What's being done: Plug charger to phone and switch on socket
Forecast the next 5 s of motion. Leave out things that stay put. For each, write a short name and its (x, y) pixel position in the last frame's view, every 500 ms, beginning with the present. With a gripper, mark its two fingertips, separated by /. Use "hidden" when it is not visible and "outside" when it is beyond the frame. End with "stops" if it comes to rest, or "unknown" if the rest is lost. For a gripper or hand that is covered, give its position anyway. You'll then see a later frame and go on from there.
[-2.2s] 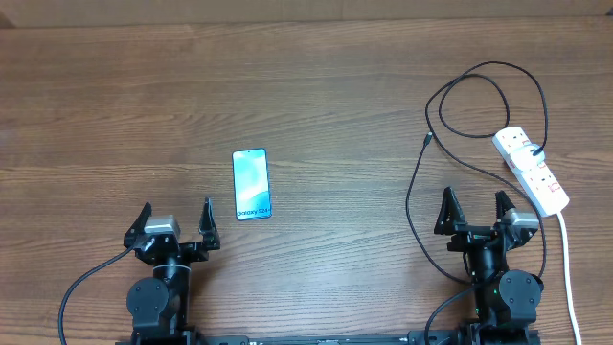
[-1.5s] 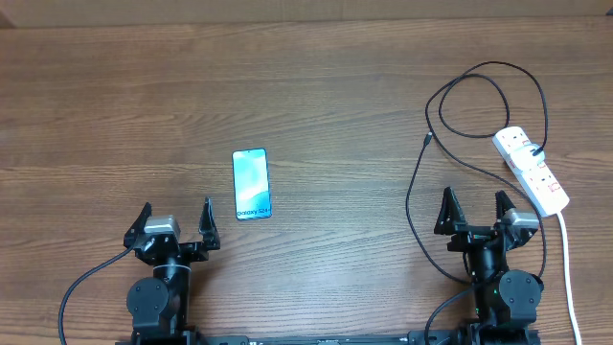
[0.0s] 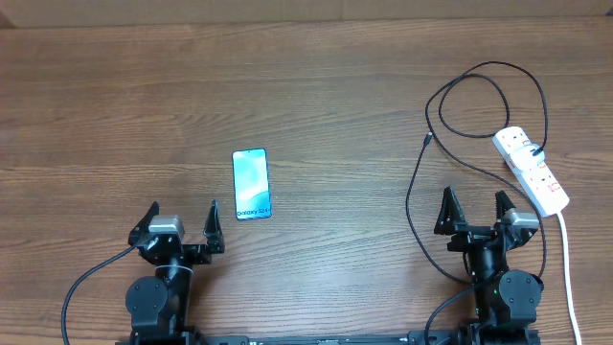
robot's left gripper: (160, 205)/(211, 204) (155, 199)/(208, 199) (166, 152)/(219, 153) (211, 135)/(258, 139) (221, 146)/(267, 146) (206, 169)/(255, 163) (226, 184)/(270, 180) (231, 192)/(274, 189) (234, 185)/(276, 182) (237, 189)/(272, 184) (241, 188)/(268, 184)

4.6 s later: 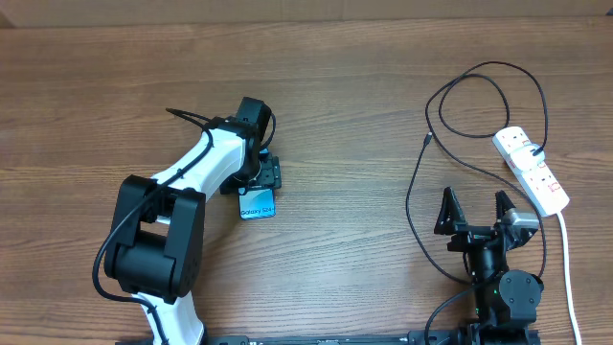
Galaxy phone with blue screen: (255, 183) (255, 183) (256, 181) (258, 175) (266, 173) (276, 178) (285, 188) (289, 196) stops
robot's left gripper: (238, 188)/(271, 184) (241, 188)/(268, 184) (241, 188)/(268, 184) (244, 181)/(270, 177) (253, 176)/(281, 169) (265, 186)/(292, 177) (272, 199)/(300, 186) (278, 202)/(305, 188) stops

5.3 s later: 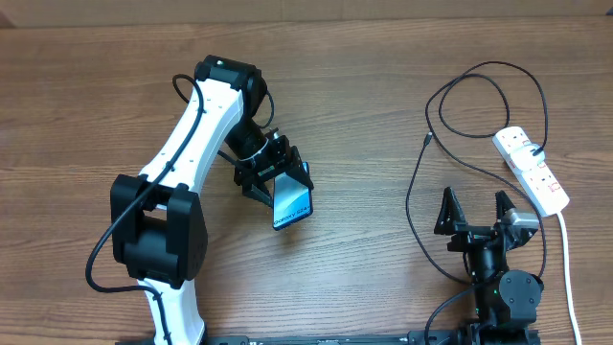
Galaxy phone with blue screen: (290, 196) (293, 179) (290, 160) (281, 146) (279, 133) (279, 127) (284, 124) (300, 126) (316, 129) (334, 132) (342, 136)
robot's left gripper: (279, 204)/(306, 190) (282, 190)/(308, 177) (277, 161)/(303, 153) (267, 157)/(293, 150) (266, 134)/(294, 127) (266, 133)/(294, 127) (265, 127)/(292, 117) (278, 128)/(303, 112) (303, 133)/(329, 118) (323, 139)/(349, 123) (330, 143)/(357, 127)
robot's right gripper: (450, 190)/(498, 193) (450, 190)/(498, 193) (450, 190)/(498, 193) (444, 190)/(489, 192) (428, 196)/(462, 191) (419, 174)/(452, 181) (381, 168)/(402, 171) (336, 168)/(361, 169) (326, 147)/(341, 150) (337, 140)/(348, 143) (345, 135)/(351, 138)

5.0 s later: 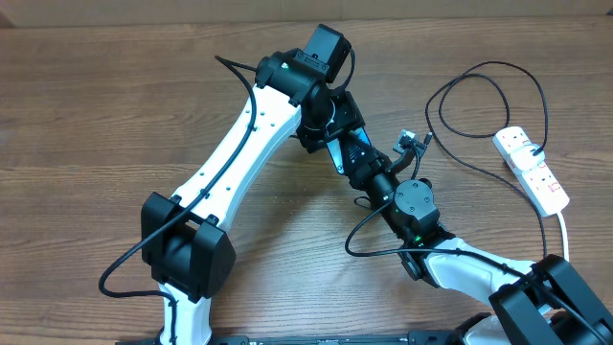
Galaxy phone with blue screen: (342, 136) (342, 136) (342, 137) (337, 141) (319, 151) (301, 161) (306, 158) (319, 142) (322, 145) stops
robot's left gripper: (330, 143)/(357, 127) (329, 143)/(356, 127) (329, 143)/(355, 128) (322, 149)/(365, 125) (283, 130)/(324, 106) (250, 129)/(293, 100) (269, 165)/(311, 131) (286, 148)/(324, 115) (307, 152)/(327, 128) (305, 158)/(334, 122) (314, 154)/(332, 132)
robot's right gripper: (345, 135)/(351, 138) (346, 137)/(349, 139) (347, 139)/(348, 140) (341, 144)/(341, 144) (331, 159)/(331, 159) (315, 166)/(315, 166) (324, 163)/(324, 163) (331, 146)/(331, 146) (335, 144)/(335, 144) (330, 152)/(330, 152) (331, 152)/(331, 152)

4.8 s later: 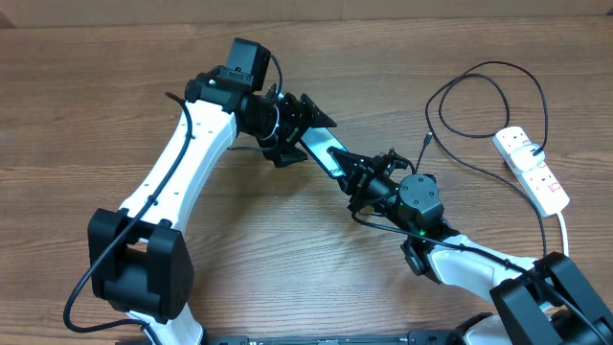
Galaxy phone with blue screen: (324, 149) (326, 144) (326, 140) (326, 136) (324, 135) (317, 128) (275, 138) (273, 146) (275, 150) (284, 154) (285, 155)
robot's left gripper: (310, 155)/(332, 128) (316, 148)/(330, 129) (320, 139)/(326, 131) (325, 133)/(327, 130) (325, 134)/(326, 132) (318, 121)/(318, 120) (274, 140)/(274, 140) (276, 142)/(276, 142) (277, 143)/(277, 143) (289, 149)/(289, 149) (290, 149)/(290, 149)
robot's right gripper: (330, 152)/(330, 152) (332, 148)/(332, 148) (329, 147)/(329, 147) (333, 143)/(332, 144) (335, 138)/(332, 144) (335, 132)/(322, 158) (340, 144)/(342, 175) (341, 150)/(376, 170) (420, 136)/(456, 163) (418, 141)/(445, 155) (419, 139)/(434, 147)

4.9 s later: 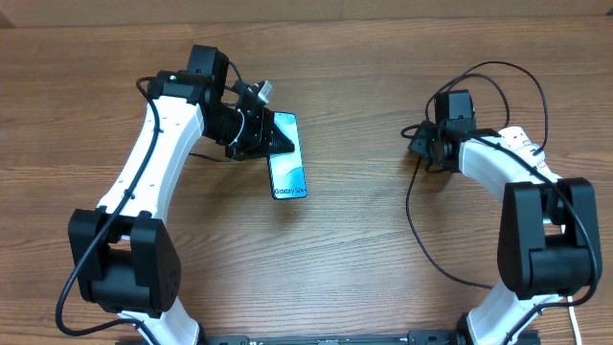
Galaxy phone with blue screen: (285, 155) (285, 154) (286, 153) (286, 151) (286, 151) (286, 152) (282, 119) (280, 95) (290, 106) (292, 110) (292, 104)
black charger cable plug: hidden hidden hidden hidden hidden hidden hidden (318, 195) (308, 179) (307, 173) (309, 168)
robot's left gripper: (290, 149)/(290, 149) (290, 148)/(290, 148) (291, 144)/(291, 144) (291, 144)/(291, 144) (290, 145)/(291, 145) (290, 146)/(290, 146) (296, 115)/(296, 115) (287, 86)/(287, 86) (299, 99)/(299, 99) stops
robot's right gripper: (418, 139)/(437, 149) (417, 150)/(417, 150) (386, 196)/(392, 197) (369, 202)/(411, 207) (382, 202)/(392, 203) (384, 197)/(384, 197) (354, 194)/(354, 194) (314, 206)/(314, 206) (310, 185)/(310, 185) (310, 183)/(310, 183) (313, 173)/(313, 173)

